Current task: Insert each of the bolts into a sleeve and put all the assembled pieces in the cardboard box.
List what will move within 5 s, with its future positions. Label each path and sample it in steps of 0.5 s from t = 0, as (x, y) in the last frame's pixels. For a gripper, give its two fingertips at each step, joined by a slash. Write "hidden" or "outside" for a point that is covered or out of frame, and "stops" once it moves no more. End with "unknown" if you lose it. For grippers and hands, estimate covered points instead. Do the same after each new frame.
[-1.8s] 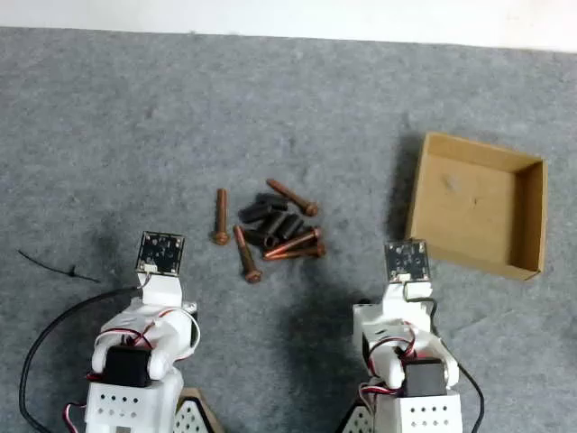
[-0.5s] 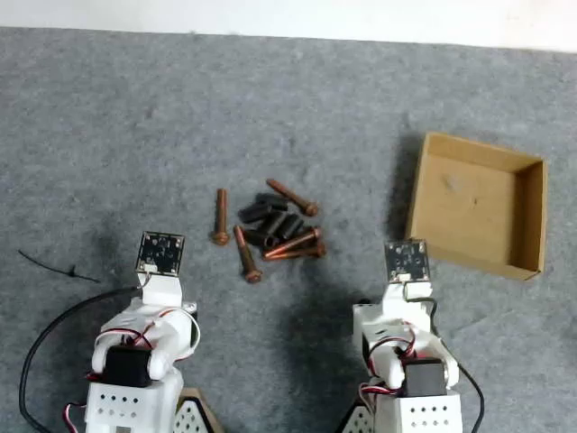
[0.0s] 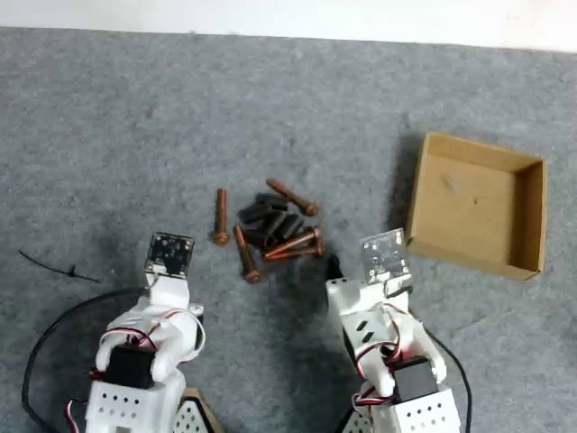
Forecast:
left gripper: (182, 294)/(173, 293) (159, 216)/(150, 219) (162, 219)/(153, 221) (165, 221)/(156, 222) (162, 227)/(153, 228) (161, 235)/(152, 235) (156, 238)/(147, 238) (149, 235)/(140, 235) stops
right gripper: (331, 256)/(338, 255) (339, 265)/(346, 264) (361, 269)/(369, 268) (383, 272)/(391, 272) (392, 273)/(400, 273) (392, 273)/(400, 273) (374, 267)/(382, 267) (333, 245)/(344, 243) (304, 228)/(319, 225) (292, 222)/(312, 219) (284, 216)/(308, 215)

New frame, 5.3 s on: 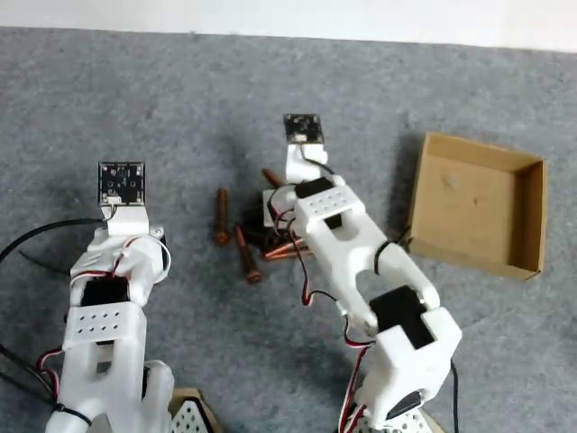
copper bolt: (293, 243) (294, 245) (294, 246) (294, 246) (294, 246) (303, 246) (300, 252) (296, 254) (288, 257) (278, 261) (277, 259)
copper bolt: (296, 253) (296, 255) (296, 256) (296, 256) (296, 256) (294, 258) (293, 258) (293, 259) (293, 263) stops
right gripper: (279, 215)/(307, 212) (278, 219)/(298, 217) (286, 222)/(300, 220) (299, 226)/(311, 223) (300, 232)/(316, 228) (284, 238)/(307, 231) (284, 239)/(306, 233) (285, 241)/(303, 236) (277, 245)/(297, 239) (267, 249)/(288, 242) (267, 243)/(288, 237)

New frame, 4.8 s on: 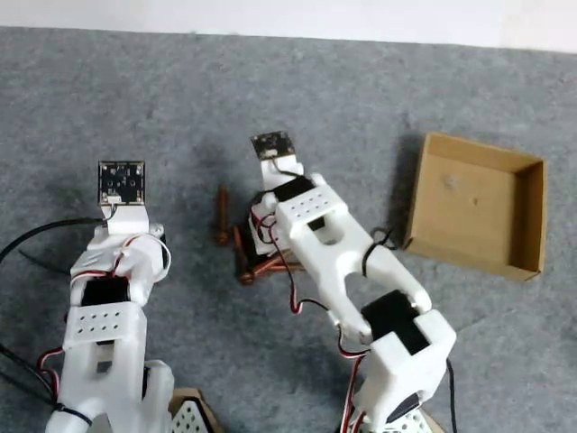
copper bolt: (278, 259) (277, 258) (277, 259) (277, 261) (280, 264) (284, 268) stops
copper bolt: (293, 266) (294, 267) (296, 267) (296, 268) (296, 272) (295, 276) stops
black sleeve: hidden (270, 249) (270, 249) (269, 251) (274, 254) (271, 260) stops
right gripper: (270, 247)/(290, 241) (263, 237)/(285, 231) (256, 228)/(278, 223) (254, 237)/(277, 232) (272, 241)/(293, 234) (275, 245)/(294, 234) (275, 245)/(292, 233) (272, 243)/(289, 229) (271, 242)/(287, 227) (277, 239)/(291, 226) (288, 241)/(303, 229)

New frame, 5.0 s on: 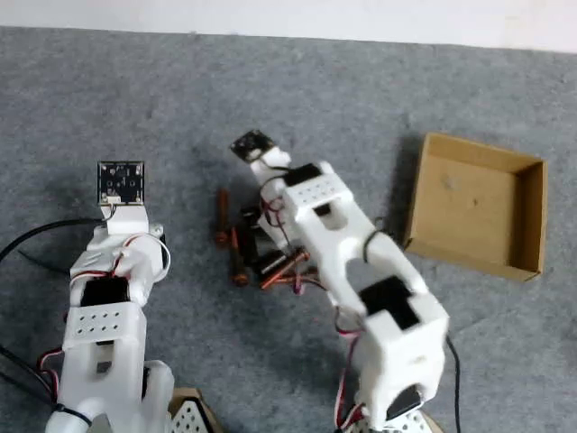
black sleeve: (257, 214) hidden hidden hidden hidden hidden hidden hidden (265, 220) (267, 223) (268, 225)
right gripper: (288, 241)/(303, 229) (278, 242)/(292, 228) (268, 242)/(281, 226) (260, 241)/(273, 224) (263, 235)/(275, 218) (262, 229)/(277, 214) (258, 223)/(278, 212) (259, 215)/(281, 205) (262, 207)/(284, 198) (277, 204)/(295, 197) (291, 201)/(307, 196)

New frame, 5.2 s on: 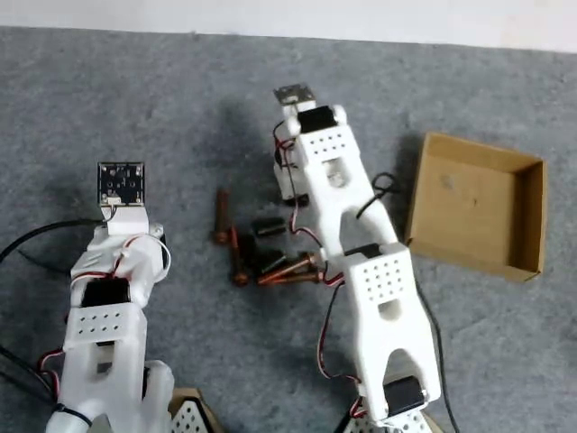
black sleeve: (300, 198) hidden hidden hidden (332, 202) hidden hidden hidden hidden hidden hidden
right gripper: (297, 200)/(311, 196) (306, 195)/(320, 192) (315, 191)/(329, 187) (323, 191)/(337, 188) (332, 222)/(347, 219) (352, 268)/(366, 266) (348, 268)/(362, 265) (344, 277)/(359, 274) (345, 274)/(359, 271) (349, 272)/(364, 270) (352, 268)/(366, 265)

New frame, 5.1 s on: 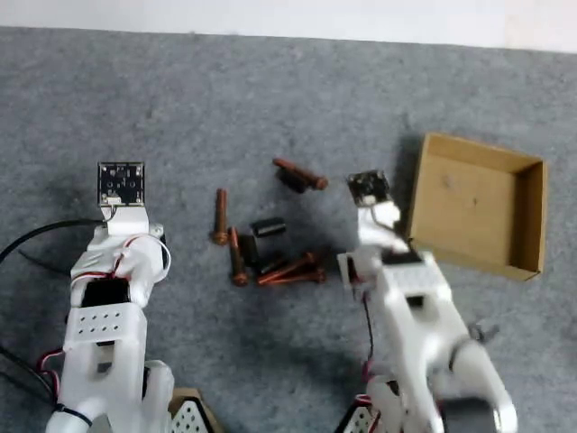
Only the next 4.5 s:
copper bolt: (236, 256) (236, 256) (236, 256) (236, 256) (236, 256) (236, 256) (232, 257) (221, 261) hidden hidden
left gripper: (149, 235)/(140, 235) (165, 234)/(156, 233) (181, 233)/(172, 232) (215, 233)/(200, 229) (206, 242)/(183, 240) (238, 254)/(215, 251) (237, 259)/(221, 257) (228, 261)/(215, 258) (205, 265)/(194, 259) (192, 267)/(185, 258)
right gripper: (352, 267)/(367, 264) (355, 249)/(370, 247) (357, 232)/(373, 229) stops

